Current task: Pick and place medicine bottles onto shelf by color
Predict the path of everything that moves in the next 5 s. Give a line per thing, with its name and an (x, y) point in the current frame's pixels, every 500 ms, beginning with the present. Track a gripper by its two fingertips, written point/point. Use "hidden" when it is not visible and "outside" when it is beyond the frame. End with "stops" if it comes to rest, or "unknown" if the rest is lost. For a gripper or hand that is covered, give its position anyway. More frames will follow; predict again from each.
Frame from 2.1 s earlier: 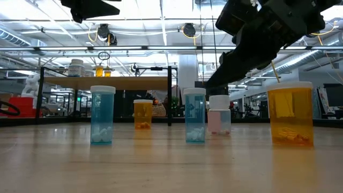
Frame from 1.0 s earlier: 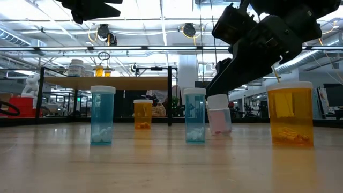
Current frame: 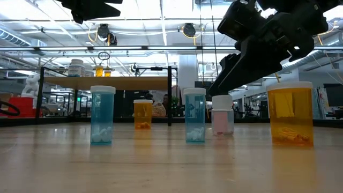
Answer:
white-capped bottle with pink label: (222, 115) (224, 115) (224, 115) (212, 105) (191, 89) (175, 73) (175, 60) (176, 41) stops
robot's left gripper: (121, 12)/(123, 0) (121, 12)/(123, 0) (121, 12)/outside (121, 12)/outside (133, 12)/outside (139, 16)/(140, 5) (148, 27)/(150, 16) (162, 43)/(168, 32) (171, 52)/(177, 42) (172, 49)/(178, 40) (170, 48)/(175, 37)
robot's right gripper: (221, 91)/(212, 95) (224, 97)/(215, 100) (220, 106)/(214, 106) (204, 94)/(200, 95) (180, 72)/(177, 74) (173, 63)/(169, 64) (174, 49)/(170, 51) (175, 31)/(172, 34) (173, 27)/(170, 30) (175, 28)/(171, 31) (177, 27)/(172, 30)

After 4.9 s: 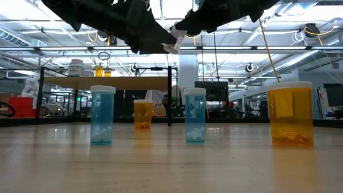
white-capped bottle with pink label: (176, 39) (180, 38) (180, 37) (180, 36) (180, 36) (181, 33) (182, 32) (181, 32) stops
robot's left gripper: (170, 50)/(175, 40) (167, 46)/(173, 35) (165, 32)/(166, 15) (173, 45)/(175, 31) (170, 56)/(171, 45) (170, 56)/(171, 46) (172, 53)/(171, 40) (166, 55)/(165, 42) (174, 46)/(174, 31) (172, 54)/(174, 41) (166, 52)/(165, 39)
robot's right gripper: (177, 27)/(172, 30) (179, 25)/(173, 29) (180, 26)/(174, 29) (179, 24)/(173, 26) (178, 23)/(173, 26) (181, 19)/(174, 23) (181, 18)/(174, 22) (182, 20)/(175, 23) (178, 21)/(172, 24) stops

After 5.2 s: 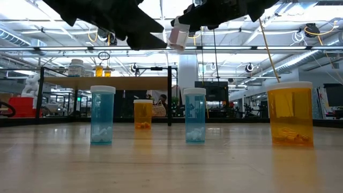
white-capped bottle with pink label: (179, 34) (178, 31) (178, 26) (179, 20) (179, 18) (178, 19) (178, 18) (177, 18) (174, 16) (170, 13) (168, 10)
robot's left gripper: (167, 45)/(163, 30) (169, 46)/(169, 32) (171, 44)/(170, 28) (174, 34)/(170, 15) (176, 34)/(173, 21) (179, 32)/(174, 16) (180, 34)/(176, 25) (180, 33)/(177, 25) (175, 31)/(174, 24) (170, 27)/(173, 23) (167, 23)/(172, 18)
robot's right gripper: (179, 22)/(173, 25) (177, 18)/(171, 22) (179, 7)/(172, 12) (181, 2)/(173, 6) (179, 4)/(172, 8) (180, 5)/(172, 9) (180, 5)/(172, 9) (177, 10)/(170, 14) (172, 9)/(165, 16) (164, 12)/(165, 19) (163, 7)/(164, 15)

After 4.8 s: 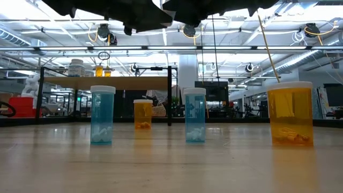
white-capped bottle with pink label: (168, 11) (168, 10) (169, 17) (170, 18) (171, 22) (171, 24) (171, 24) (166, 21) (146, 11) (138, 33) (130, 55)
robot's left gripper: (168, 25)/(172, 20) (167, 24)/(171, 19) (152, 21)/(158, 10) outside (171, 17)/(176, 9) (173, 18)/(176, 12) (179, 22)/(180, 18) (172, 16)/(172, 12) (150, 7)/(149, 4) (133, 28)/(132, 26) (133, 55)/(133, 54)
robot's right gripper: (163, 7)/(164, 16) (163, 8)/(164, 14) (165, 16)/(166, 22) (165, 19)/(166, 25) (167, 25)/(168, 31) (168, 23)/(167, 29) (168, 25)/(168, 30) (171, 18)/(171, 27) (193, 14)/(189, 21) (192, 29)/(189, 30) (194, 34)/(188, 38)

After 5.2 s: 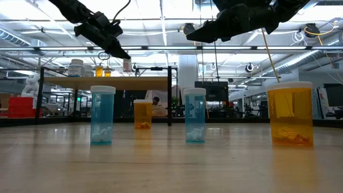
white-capped bottle with pink label: (127, 64) (128, 71) (126, 73) (125, 75) (124, 77) stops
robot's left gripper: (131, 59)/(130, 58) (131, 66)/(131, 65) (129, 70)/(129, 69) (127, 71)/(127, 70) (127, 75)/(127, 74) (126, 75)/(126, 74) (126, 76)/(126, 74) (126, 76)/(127, 74) (126, 77)/(127, 76) (125, 74)/(126, 72) (125, 74)/(126, 73)

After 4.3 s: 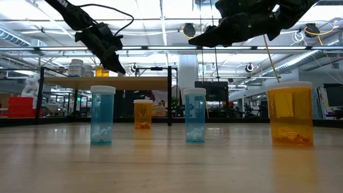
robot's left gripper: (124, 75)/(125, 74) (124, 75)/(126, 73) (125, 72)/(126, 71) (122, 50)/(125, 48) (124, 18)/(122, 12) (105, 12)/outside outside (3, 33)/outside (10, 19)/outside outside (4, 4)/outside
robot's right gripper: (195, 40)/(189, 43) (195, 39)/(189, 42) (195, 39)/(189, 42) (195, 39)/(189, 42) (194, 32)/(189, 41) (198, 36)/(193, 47) (207, 21)/(200, 38) (219, 17)/(210, 37) (227, 14)/(215, 38) stops

